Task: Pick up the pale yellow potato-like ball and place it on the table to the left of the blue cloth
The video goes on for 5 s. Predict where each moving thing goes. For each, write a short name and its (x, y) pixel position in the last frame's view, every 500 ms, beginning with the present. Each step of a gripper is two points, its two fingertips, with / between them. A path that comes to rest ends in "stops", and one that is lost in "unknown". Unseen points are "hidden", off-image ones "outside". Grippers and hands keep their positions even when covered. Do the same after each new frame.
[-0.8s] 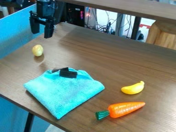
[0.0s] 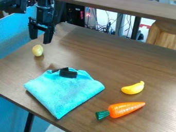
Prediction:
pale yellow potato-like ball: (38, 50) (39, 51) (38, 50) (35, 48) (31, 46) (23, 55) (15, 69) (16, 72) stops
black robot gripper: (34, 39)/(46, 43) (33, 43)/(46, 48) (31, 46)/(45, 50) (29, 45)/(41, 49) (27, 44)/(38, 48) (20, 52)/(30, 57) (12, 66)/(21, 73) (14, 68)/(24, 76) (14, 68)/(26, 76) (14, 60)/(27, 68) (20, 51)/(31, 58)

